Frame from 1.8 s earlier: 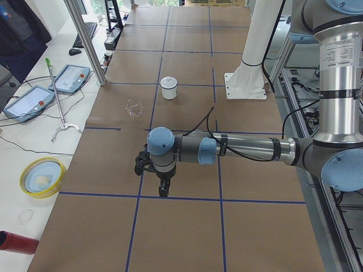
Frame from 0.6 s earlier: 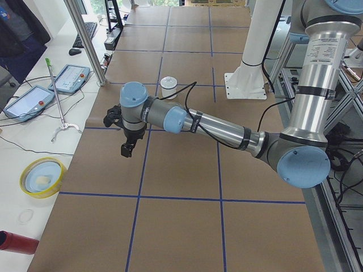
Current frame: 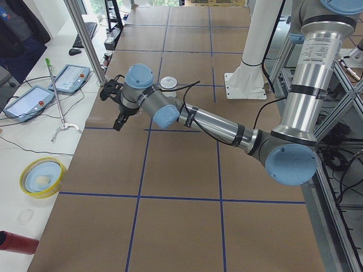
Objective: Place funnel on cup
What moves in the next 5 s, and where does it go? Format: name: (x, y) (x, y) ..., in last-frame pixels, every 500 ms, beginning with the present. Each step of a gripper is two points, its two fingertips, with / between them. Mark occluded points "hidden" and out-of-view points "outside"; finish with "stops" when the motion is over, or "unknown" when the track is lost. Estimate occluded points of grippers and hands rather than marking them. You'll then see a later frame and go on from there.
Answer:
robot's left gripper: (119, 127)/(129, 112) (136, 98)/(142, 84) (148, 78)/(150, 67) (161, 76)/(162, 67) (166, 82)/(166, 74) (169, 82)/(169, 75) (171, 83)/(171, 77) (171, 83)/(171, 77) (169, 83)/(170, 77) stops

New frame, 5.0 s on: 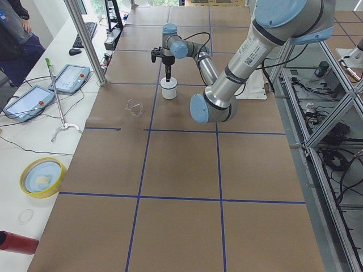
white round lid: (168, 82) (169, 81) (169, 80) (173, 79) (177, 79) (184, 89) (189, 96) stops
robot's left gripper: (168, 82)/(168, 77) (168, 82)/(168, 78) (168, 79)/(168, 76) (170, 76)/(170, 72) (178, 79)/(178, 75) (188, 88)/(188, 85) (188, 95)/(188, 91) (188, 96)/(188, 92) (184, 92)/(184, 82) (161, 85)/(160, 73) (146, 89)/(139, 75)

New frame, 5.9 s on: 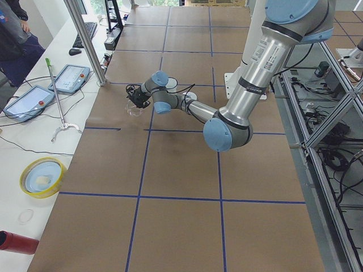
clear funnel: (134, 108) (134, 108) (134, 107) (133, 104) (135, 94) (147, 82) (160, 70) (164, 73) (167, 77) (170, 81) (170, 81)
robot's left gripper: (137, 106)/(128, 98) (134, 105)/(126, 97) (132, 104)/(126, 99) (128, 101)/(128, 101) (130, 88)/(130, 88) (142, 70)/(141, 70) (153, 63)/(153, 63) (160, 68)/(159, 68) (166, 70)/(166, 70) (165, 74)/(165, 74) (166, 74)/(166, 74)

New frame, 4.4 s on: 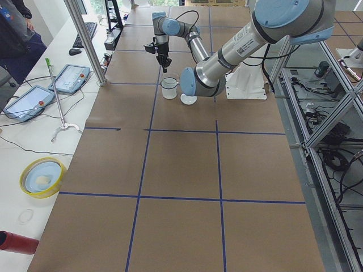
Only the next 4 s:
robot's left gripper: (166, 73)/(165, 73) (166, 74)/(165, 74) (169, 76)/(165, 74) (167, 72)/(163, 64) (146, 93)/(148, 82) (128, 156)/(137, 140) (144, 202)/(148, 181) (150, 210)/(153, 187) (150, 209)/(154, 187)

